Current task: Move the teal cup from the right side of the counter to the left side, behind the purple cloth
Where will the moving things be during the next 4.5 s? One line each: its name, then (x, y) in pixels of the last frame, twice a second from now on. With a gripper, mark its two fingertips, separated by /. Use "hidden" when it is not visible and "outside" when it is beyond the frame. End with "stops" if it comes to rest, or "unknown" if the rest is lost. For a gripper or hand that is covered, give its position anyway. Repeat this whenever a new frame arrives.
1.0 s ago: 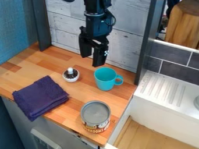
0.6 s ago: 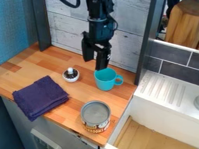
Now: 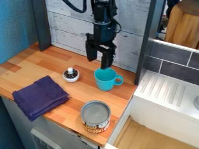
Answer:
teal cup: (107, 79) (107, 79) (107, 79) (108, 80) (107, 78) (96, 69) (48, 46) (23, 58) (22, 67) (23, 73)
black robot gripper: (92, 59)/(105, 67) (91, 64)/(103, 72) (88, 67)/(101, 76) (91, 72)/(100, 78) (94, 74)/(99, 76) (83, 64)/(87, 66) (34, 45)/(40, 46) (9, 58)/(14, 58) (9, 67)/(14, 66) (8, 71)/(17, 72)

